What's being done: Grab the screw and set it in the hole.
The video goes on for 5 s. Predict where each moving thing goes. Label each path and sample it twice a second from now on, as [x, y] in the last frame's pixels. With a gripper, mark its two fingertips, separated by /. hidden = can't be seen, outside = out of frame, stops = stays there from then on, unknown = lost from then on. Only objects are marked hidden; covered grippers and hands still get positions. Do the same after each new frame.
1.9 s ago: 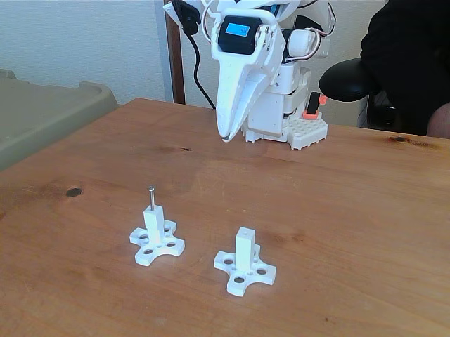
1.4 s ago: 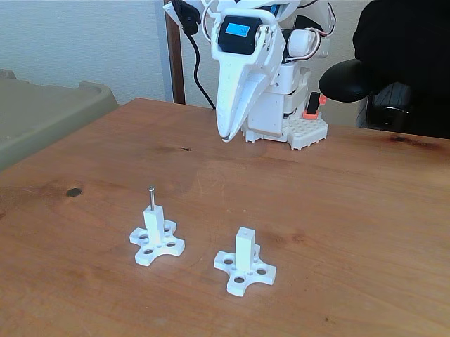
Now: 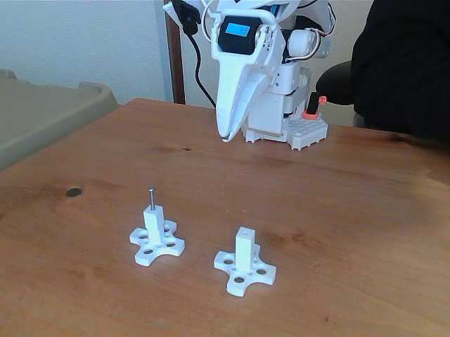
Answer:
gripper: [226, 141]/[226, 141] [223, 140]/[223, 140] [221, 120]/[221, 120] [202, 103]/[202, 103] [198, 117]/[196, 117] [175, 125]/[171, 125] [169, 141]/[159, 143] [163, 163]/[153, 167] [161, 173]/[148, 177] [164, 189]/[149, 197] [160, 194]/[145, 201]

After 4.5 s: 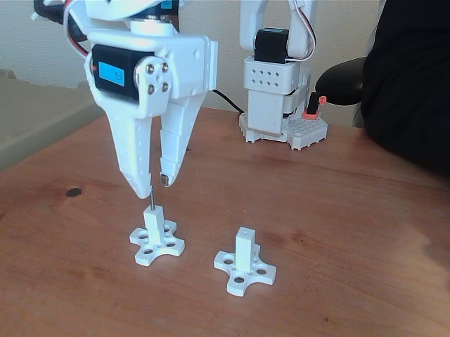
silver screw: [152, 199] [152, 199] [152, 199] [152, 199] [152, 199] [152, 199] [152, 199] [153, 199] [152, 199] [145, 197] [174, 190]
gripper: [164, 189]/[149, 197] [160, 194]/[145, 201] [158, 196]/[143, 204] [158, 199]/[143, 208] [157, 203]/[142, 212] [156, 204]/[144, 210] [156, 203]/[147, 208] [155, 203]/[152, 204] [154, 203]/[152, 204] [147, 200]/[145, 200] [156, 190]/[154, 191]

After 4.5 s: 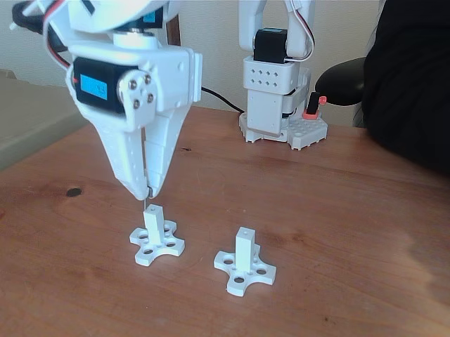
silver screw: [145, 197] [174, 190] [204, 184] [238, 199] [251, 204] [252, 210] [250, 212] [245, 214] [245, 216] stops
gripper: [147, 200]/[145, 200] [156, 190]/[154, 191] [206, 183]/[205, 184] [238, 197]/[237, 198] [253, 203]/[253, 204] [254, 210]/[254, 211] [253, 212]/[252, 213] [247, 215]/[246, 216] [247, 216]/[246, 217] [250, 216]/[250, 217] [251, 216]/[250, 218]

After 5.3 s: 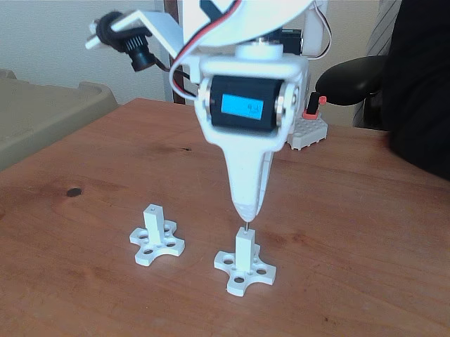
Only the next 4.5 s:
gripper: [251, 219]/[250, 221] [251, 221]/[251, 223] [251, 225]/[250, 226] [251, 228]/[247, 238] [250, 211]/[238, 239] [217, 158]/[194, 174] [215, 113]/[215, 113] [223, 137]/[223, 137] [229, 142]/[229, 142] [228, 142]/[228, 142]

